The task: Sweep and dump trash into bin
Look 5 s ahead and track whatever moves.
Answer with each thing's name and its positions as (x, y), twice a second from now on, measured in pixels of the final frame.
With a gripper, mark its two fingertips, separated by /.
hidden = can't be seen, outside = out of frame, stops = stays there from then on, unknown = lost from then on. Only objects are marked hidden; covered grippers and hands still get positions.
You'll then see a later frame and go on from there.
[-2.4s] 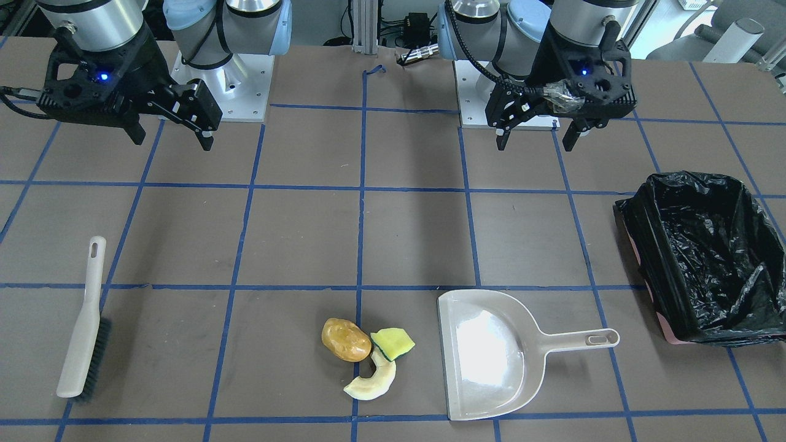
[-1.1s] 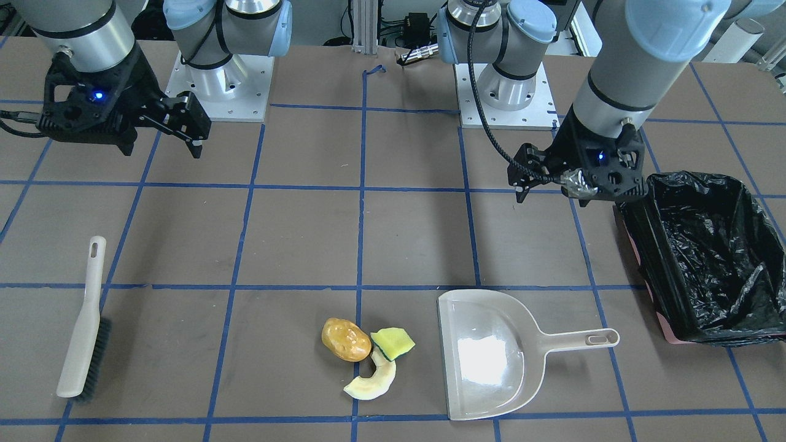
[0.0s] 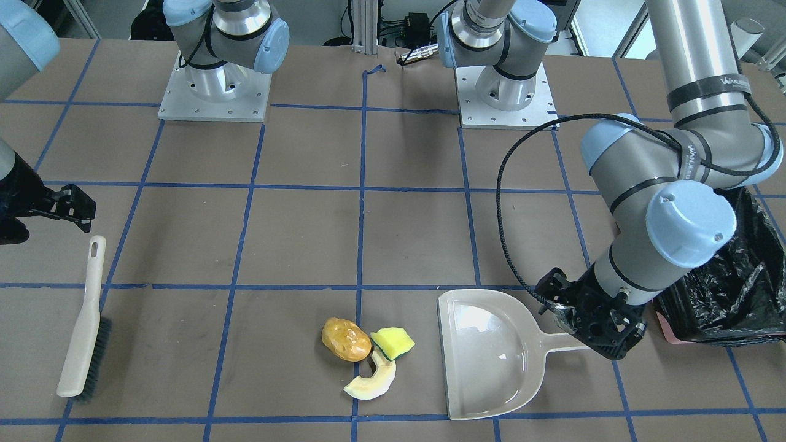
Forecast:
white hand brush: (85, 328) (85, 328) (85, 328) (85, 328) (85, 328) (85, 328) (85, 328) (85, 328) (93, 334) (109, 338) (183, 335)
robot's left gripper: (589, 343)/(540, 312) (602, 376)/(572, 328) (585, 372)/(577, 321) (574, 358)/(570, 311) (577, 353)/(570, 318) (575, 350)/(571, 332) stops
robot's right gripper: (87, 228)/(25, 232) (96, 250)/(40, 256) (109, 256)/(57, 262) (113, 258)/(67, 264) (116, 258)/(73, 263) (114, 260)/(79, 264) (112, 261)/(80, 266) (107, 263)/(89, 265) (104, 264)/(90, 266) (130, 272)/(116, 272) (221, 271)/(207, 271)

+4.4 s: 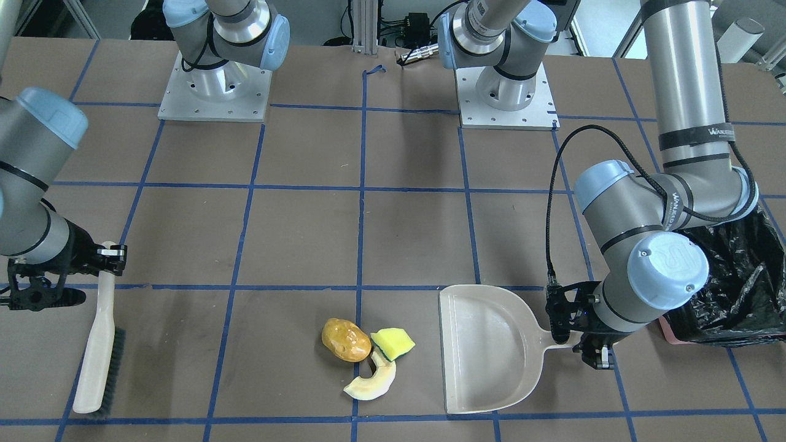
white hand brush: (100, 339) (174, 336) (248, 332) (284, 336) (309, 342) (338, 349) (374, 343) (408, 336) (441, 327) (469, 321) (457, 332)
golden-brown potato: (346, 340) (346, 340) (346, 340) (346, 340) (349, 340) (375, 341) (404, 339) (435, 332) (467, 323) (495, 316) (494, 317)
yellow sponge piece: (393, 343) (393, 343) (393, 343) (393, 343) (395, 343) (415, 344) (442, 354) (466, 356) (489, 355) (509, 354) (510, 357)
pale curved melon slice: (373, 379) (373, 379) (373, 379) (373, 379) (374, 380) (382, 381) (409, 385) (438, 385) (468, 382) (493, 379) (491, 378)
robot's right gripper: (122, 270)/(107, 271) (211, 273)/(197, 273) (276, 263)/(262, 262) (314, 266)/(300, 265) (329, 274)/(316, 272) (355, 280)/(342, 279) (385, 276)/(372, 274) (425, 271)/(412, 269) (458, 263)/(445, 262) (487, 252)/(474, 251) (475, 262)/(461, 260)

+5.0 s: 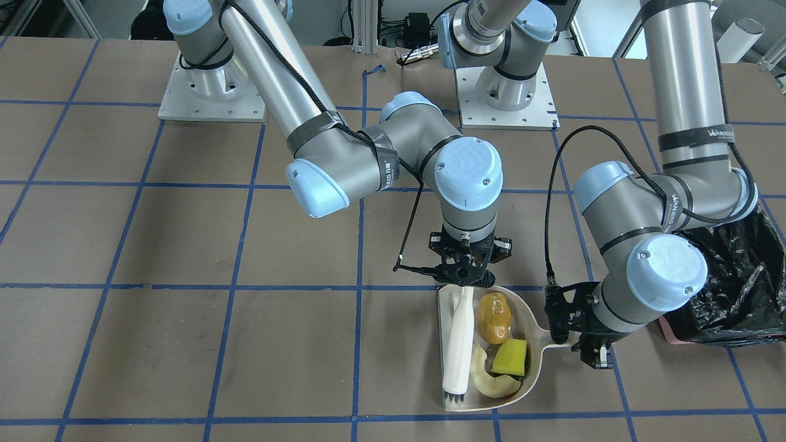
white hand brush: (459, 331) (368, 343) (267, 324) (165, 302) (119, 300) (101, 308) (86, 315) (88, 320) (91, 318) (95, 314) (97, 312)
white dustpan: (500, 345) (500, 339) (573, 300) (656, 256) (709, 227) (749, 205) (782, 185) (784, 176) (755, 217) (717, 271) (659, 316)
golden-brown potato: (494, 317) (491, 310) (564, 271) (646, 229) (688, 217) (710, 220) (724, 231) (697, 282) hidden hidden hidden
yellow sponge piece: (510, 357) (510, 351) (587, 312) (673, 269) hidden hidden hidden (728, 268) stops
pale curved melon slice: (491, 378) (487, 370) (562, 331) (648, 288) hidden hidden hidden (714, 291) hidden hidden hidden
robot's left gripper: (574, 349)/(571, 331) (574, 344)/(570, 326) (622, 299)/(617, 280) (728, 251)/(721, 233) outside outside outside outside outside outside (756, 326)/(749, 306)
robot's right gripper: (476, 261)/(462, 260) (406, 265)/(391, 263) (263, 234)/(246, 233) (176, 219)/(159, 218) (126, 224)/(110, 223) (114, 240)/(99, 239) (112, 249)/(98, 249) (115, 254)/(101, 253) (115, 257)/(101, 257) (118, 257)/(93, 256) (108, 248)/(54, 246)

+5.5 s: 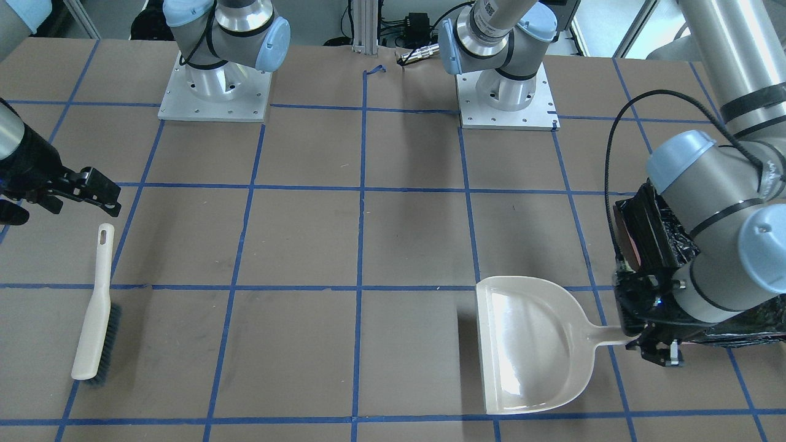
white dustpan: (545, 343) (514, 349) (508, 349) stops
robot's left gripper: (632, 346)/(627, 328) (590, 354)/(587, 336) (580, 360)/(577, 342) (578, 358)/(576, 340) (576, 356)/(574, 337) (590, 370)/(581, 320) (615, 324)/(592, 272) (633, 244)/(592, 198) (625, 193)/(570, 165) (614, 165)/(555, 160) (573, 163)/(515, 162)
robot's right gripper: (118, 212)/(63, 209) (175, 162)/(117, 161) (201, 157)/(143, 159) (195, 154)/(134, 153) (208, 155)/(147, 151) (213, 145)/(151, 142) (219, 141)/(159, 139) (220, 135)/(159, 133) stops

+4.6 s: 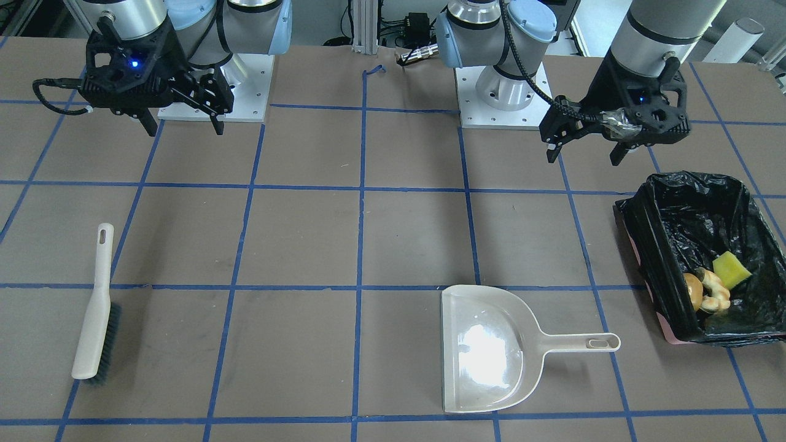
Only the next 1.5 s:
robot's left gripper: (609, 164)/(551, 160) (569, 163)/(512, 162) (575, 168)/(516, 167) (581, 170)/(520, 168)

